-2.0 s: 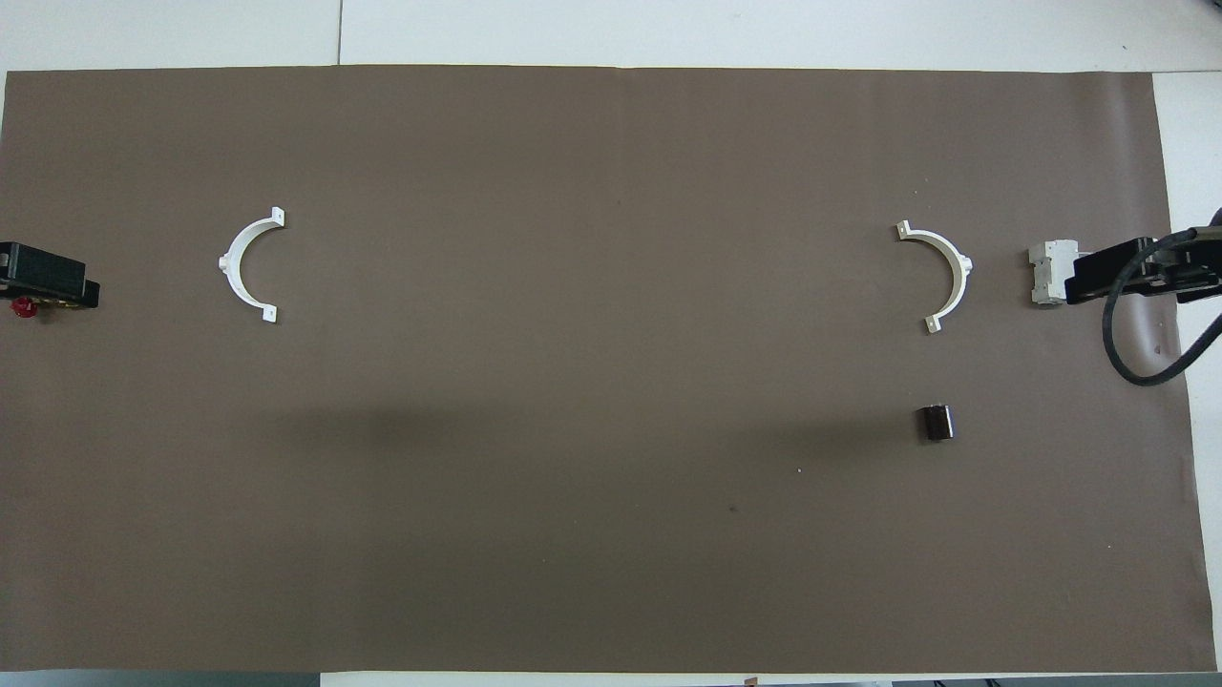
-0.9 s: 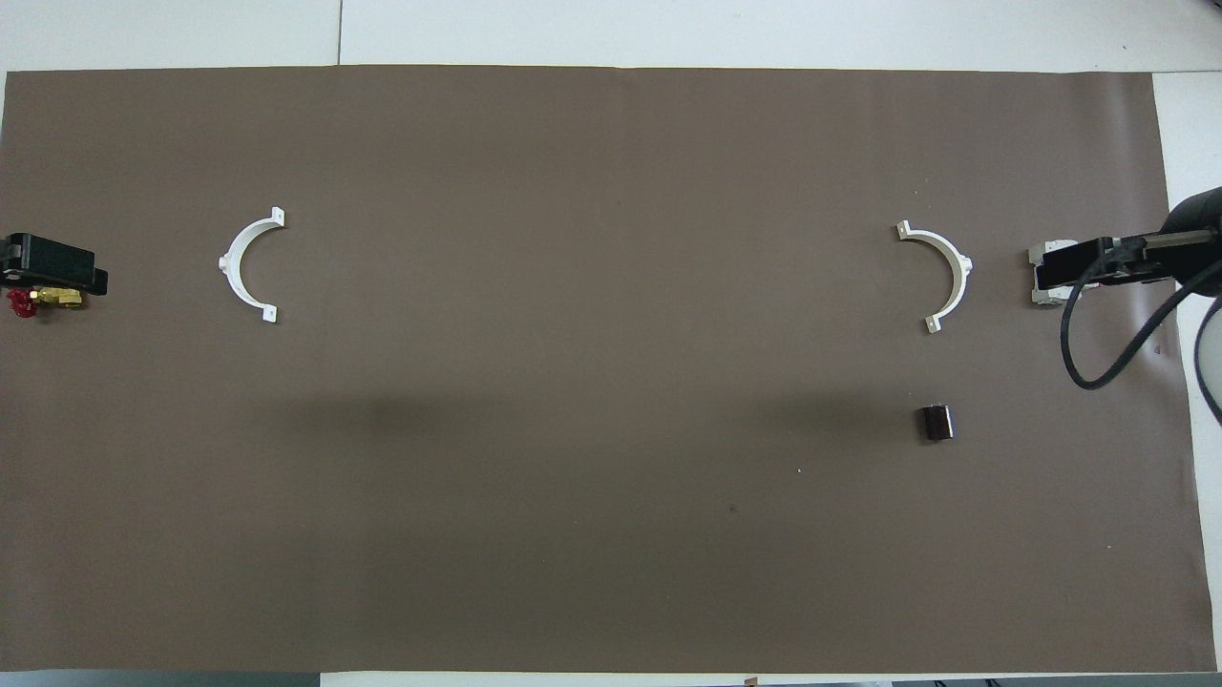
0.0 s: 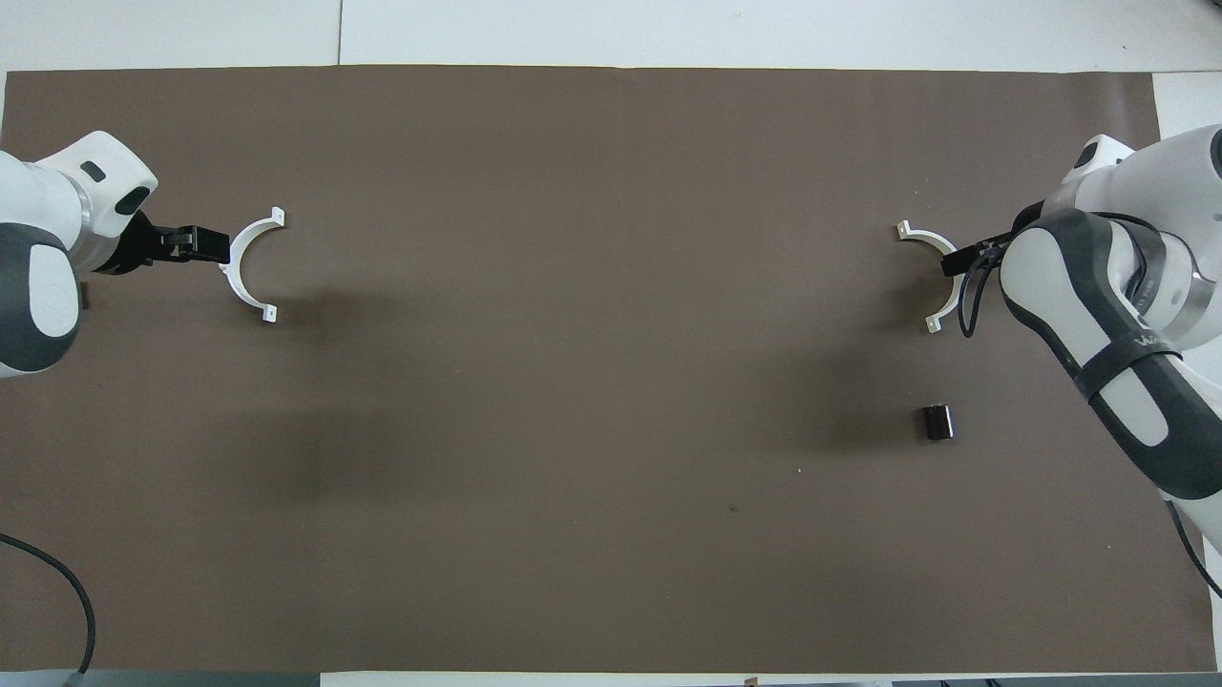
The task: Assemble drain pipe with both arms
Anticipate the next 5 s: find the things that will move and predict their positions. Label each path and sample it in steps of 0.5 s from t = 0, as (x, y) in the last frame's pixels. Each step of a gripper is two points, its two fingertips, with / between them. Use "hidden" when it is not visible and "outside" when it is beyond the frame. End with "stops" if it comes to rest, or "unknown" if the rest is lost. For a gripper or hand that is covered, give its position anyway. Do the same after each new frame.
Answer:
white half-ring pipe clamp: (252, 265) (252, 265) (252, 265) (247, 259) (233, 249) (194, 239) (173, 241) (219, 237) (376, 255) (503, 267) (542, 275)
white half-ring pipe clamp: (938, 275) (937, 275) (934, 275) (849, 266) (663, 262) (626, 275) (613, 296) stops
robot's left gripper: (221, 252)/(148, 254) (246, 253)/(180, 250) (243, 256)/(182, 253) (226, 255)/(212, 254) (214, 244)/(199, 243) (163, 230)/(147, 229) (142, 236)/(125, 235) (187, 231)/(169, 231) (344, 251)/(327, 252) (489, 272)/(474, 273) (525, 270)/(511, 270)
robot's right gripper: (1005, 251)/(947, 267) (981, 254)/(937, 266) (962, 263)/(947, 267) (908, 232)/(894, 235) (681, 253)/(666, 254) (654, 270)/(639, 271) (643, 290)/(626, 292) (711, 253)/(642, 257) (977, 237)/(885, 226) (1092, 302)/(992, 291) (1094, 318)/(997, 314)

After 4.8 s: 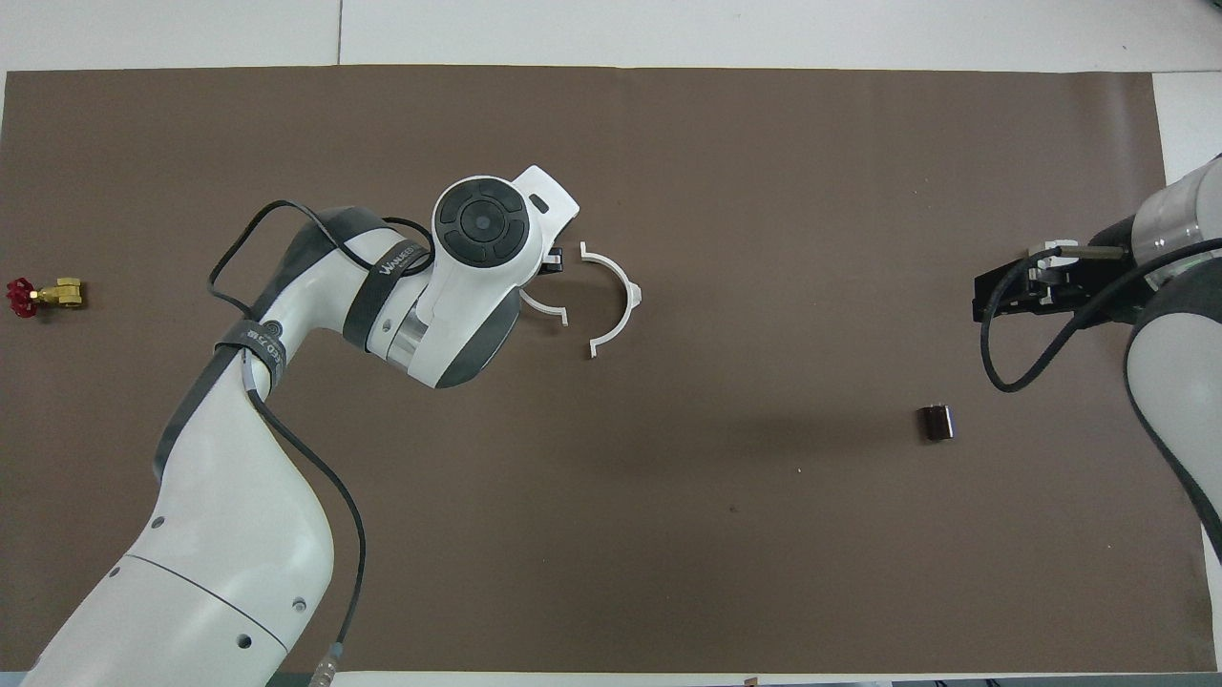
white half-ring pipe clamp: (535, 265) (552, 290) (560, 296) (566, 300) stops
robot's left gripper: (514, 266)/(499, 266) (536, 289)/(521, 288) (540, 291)/(525, 291) (543, 294)/(529, 294) (550, 298)/(536, 297) (551, 297)/(536, 296) (551, 296)/(537, 296) (551, 295)/(537, 294) (566, 293)/(515, 291) (473, 275)/(399, 283) (333, 276)/(254, 290)
robot's right gripper: (1076, 316)/(981, 309) (1099, 317)/(1002, 316) (1119, 311)/(1022, 311) (1152, 310)/(1055, 309) (1151, 309)/(1054, 308) (1151, 309)/(1053, 308) (1160, 303)/(1060, 303) (1204, 313)/(1097, 312) stops

